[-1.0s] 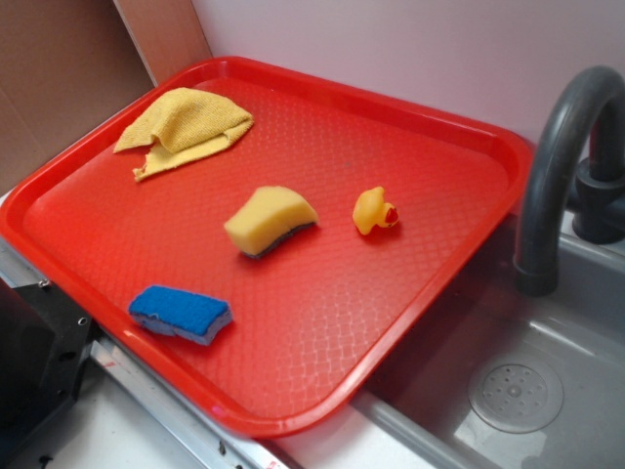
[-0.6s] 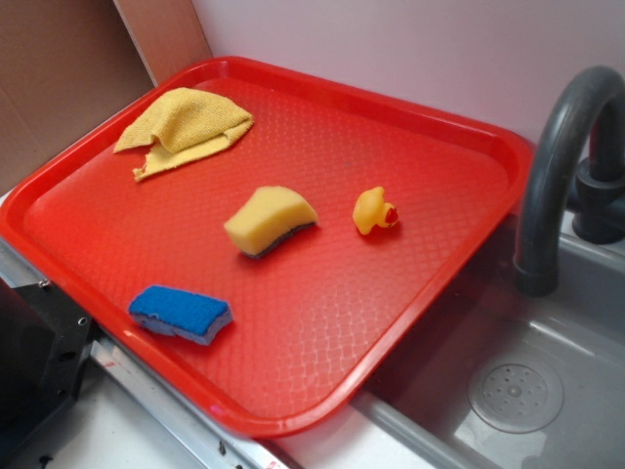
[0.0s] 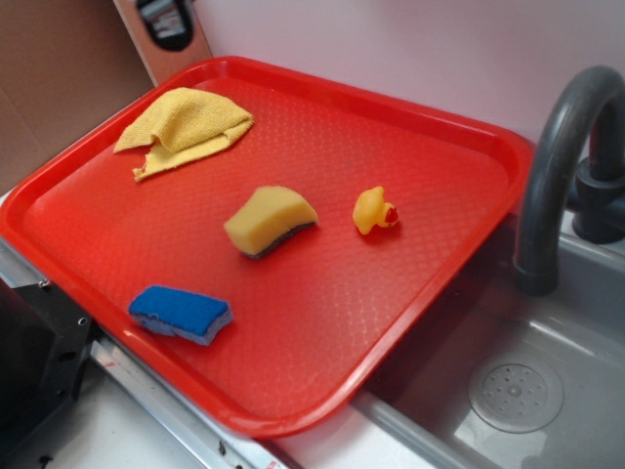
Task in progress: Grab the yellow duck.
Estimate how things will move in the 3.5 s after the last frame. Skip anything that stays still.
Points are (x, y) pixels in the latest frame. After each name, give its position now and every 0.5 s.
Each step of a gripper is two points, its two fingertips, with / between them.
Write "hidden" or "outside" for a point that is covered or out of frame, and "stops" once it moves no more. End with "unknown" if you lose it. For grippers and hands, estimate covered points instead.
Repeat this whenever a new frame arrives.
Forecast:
yellow rubber duck: (375, 210) (375, 210) (375, 210) (375, 210) (369, 224) (321, 170) (274, 116) (235, 72)
robot's right gripper: (183, 11)/(185, 43) (289, 44)/(280, 77) (338, 107)/(325, 146) (375, 174)/(363, 221) (390, 227)/(378, 280) (379, 229)/(372, 272) (361, 212)/(358, 246) (216, 54)/(233, 71)

